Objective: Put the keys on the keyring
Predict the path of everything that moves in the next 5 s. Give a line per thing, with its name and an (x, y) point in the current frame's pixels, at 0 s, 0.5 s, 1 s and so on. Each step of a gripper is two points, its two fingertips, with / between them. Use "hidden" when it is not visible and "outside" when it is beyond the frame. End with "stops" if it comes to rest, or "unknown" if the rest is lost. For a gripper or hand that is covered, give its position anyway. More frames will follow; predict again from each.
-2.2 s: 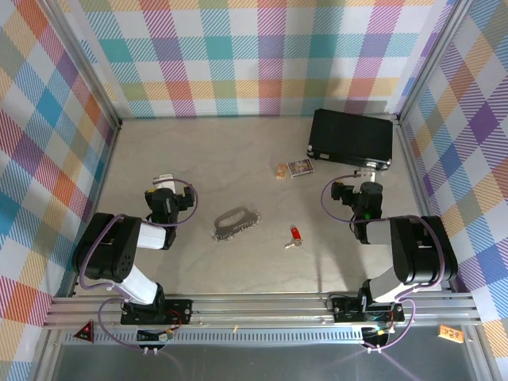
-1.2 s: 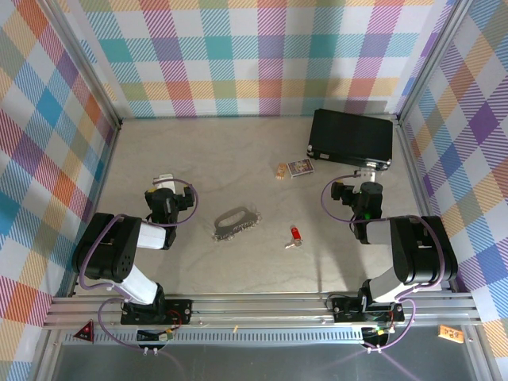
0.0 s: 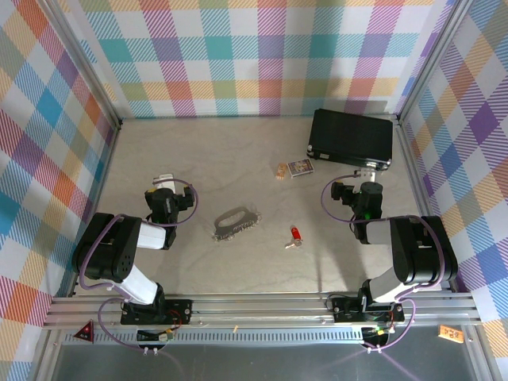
robot's left gripper: (157, 189)/(184, 185) (157, 188)/(184, 185) (152, 182)/(181, 178) (176, 187)/(201, 180) (209, 211)/(232, 212) (213, 218)/(231, 218) (216, 220)/(230, 219) (216, 222)/(227, 221) (214, 220)/(224, 218) (216, 224)/(225, 222) (217, 225)/(225, 222)
robot's right gripper: (339, 181)/(366, 183) (339, 181)/(366, 183) (338, 167)/(367, 170) (315, 183)/(343, 182) (294, 208)/(318, 203) (273, 225)/(294, 219) (261, 230)/(279, 225) (252, 229)/(265, 226) (244, 226)/(252, 224) stops

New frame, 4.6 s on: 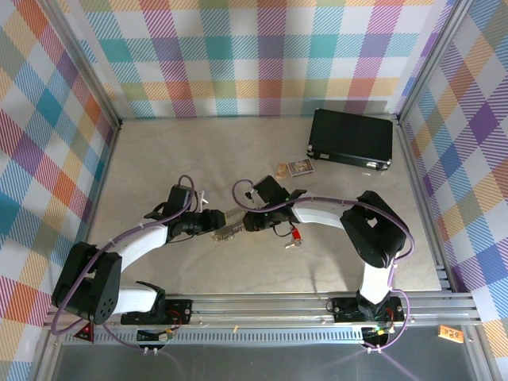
robot's left gripper: (216, 224)/(225, 221) (217, 226)/(225, 223) (218, 227)/(225, 224) (218, 227)/(225, 224) (218, 227)/(225, 224) (218, 228)/(225, 224) (219, 227)/(226, 224) (219, 227)/(226, 224) (219, 224)/(225, 221) (225, 208)/(230, 209) (231, 212)/(234, 214)

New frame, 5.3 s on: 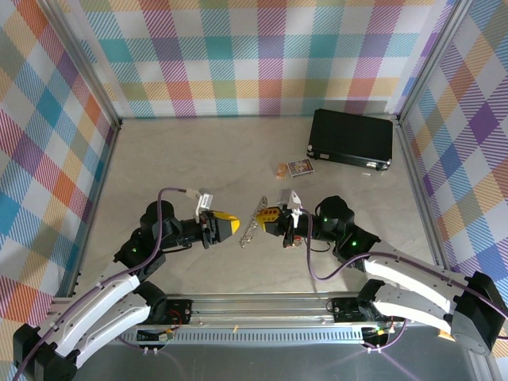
metal keyring holder with small rings: (254, 221) (249, 226) (248, 229) (249, 231) (249, 231) (249, 232) (252, 232) (255, 225) (248, 212) (251, 216) (256, 231)
robot's left gripper: (236, 219)/(239, 222) (240, 221)/(241, 225) (244, 220)/(246, 227) (250, 220)/(251, 227) (251, 221)/(252, 227) (253, 223)/(253, 225) (252, 222)/(252, 223) (248, 211)/(248, 211) (241, 197)/(241, 197) (242, 204)/(243, 204) (252, 223)/(253, 224)
robot's right gripper: (257, 218)/(257, 218) (257, 221)/(257, 221) (258, 224)/(258, 223) (258, 226)/(258, 225) (258, 226)/(258, 225) (258, 226)/(258, 226) (257, 224)/(257, 224) (263, 232)/(266, 217) (261, 230)/(267, 213) (262, 229)/(267, 214) (266, 242)/(266, 232)

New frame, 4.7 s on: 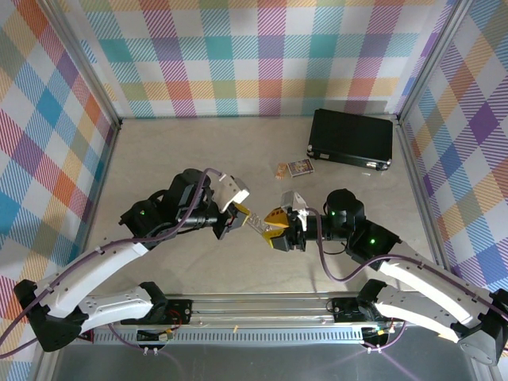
metal keyring holder with small rings: (254, 222) (257, 237) (256, 247) stops
robot's left gripper: (248, 214)/(248, 214) (254, 229)/(254, 229) (256, 237)/(257, 237) (255, 237)/(255, 238) (253, 238)/(254, 239) (253, 239)/(253, 240) (253, 240)/(253, 240) (253, 240)/(253, 240) (253, 240)/(253, 241) (254, 238)/(254, 239) (255, 236)/(255, 237)
robot's right gripper: (263, 235)/(265, 222) (266, 244)/(266, 236) (265, 243)/(265, 239) (266, 246)/(265, 243) (262, 248)/(262, 245) (261, 249)/(261, 246) (258, 247)/(257, 242) (258, 248)/(257, 242) (259, 245)/(258, 241) (261, 249)/(261, 244) (262, 254)/(261, 250)

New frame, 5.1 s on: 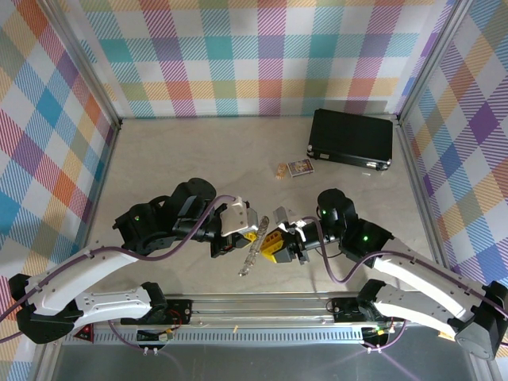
metal keyring holder with small rings: (254, 246) (258, 249) (259, 250) (259, 250) (259, 249) (260, 249) (261, 249) (260, 245) (260, 244) (263, 242) (268, 239)
robot's right gripper: (262, 254)/(262, 250) (262, 249)/(261, 243) (260, 249)/(259, 244) (259, 249)/(258, 242) (257, 244)/(257, 237) (256, 243)/(256, 242) (260, 245)/(260, 244) (263, 239)/(262, 239) (264, 238)/(264, 237) (266, 237)/(266, 236) (269, 232)/(269, 232)

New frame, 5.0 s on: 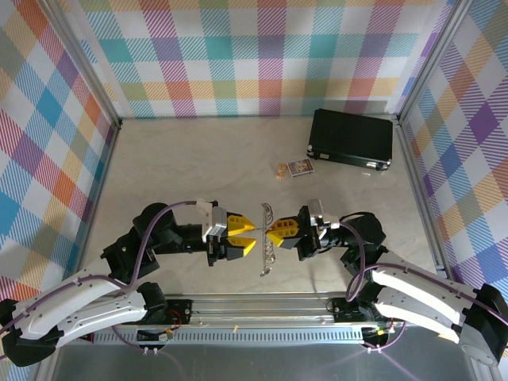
metal keyring holder with small rings: (268, 239) (267, 236) (266, 234) (266, 235) (266, 238) (265, 240) (263, 240) (261, 240) (261, 239) (260, 237) (255, 233)
robot's left gripper: (254, 228)/(256, 241) (261, 230)/(262, 238) (265, 230)/(266, 234) (265, 230)/(266, 233) (264, 228)/(265, 235) (264, 228)/(264, 234) (264, 228)/(264, 234) (263, 229)/(263, 232) (262, 231)/(262, 231) (258, 226)/(258, 226) (251, 226)/(251, 226)
robot's right gripper: (269, 232)/(269, 232) (268, 229)/(268, 229) (268, 230)/(268, 230) (268, 231)/(268, 231) (267, 232)/(267, 232) (267, 233)/(267, 233) (267, 235)/(267, 234) (264, 234)/(264, 233) (264, 233)/(264, 233) (266, 242)/(265, 226) (271, 240)/(281, 217)

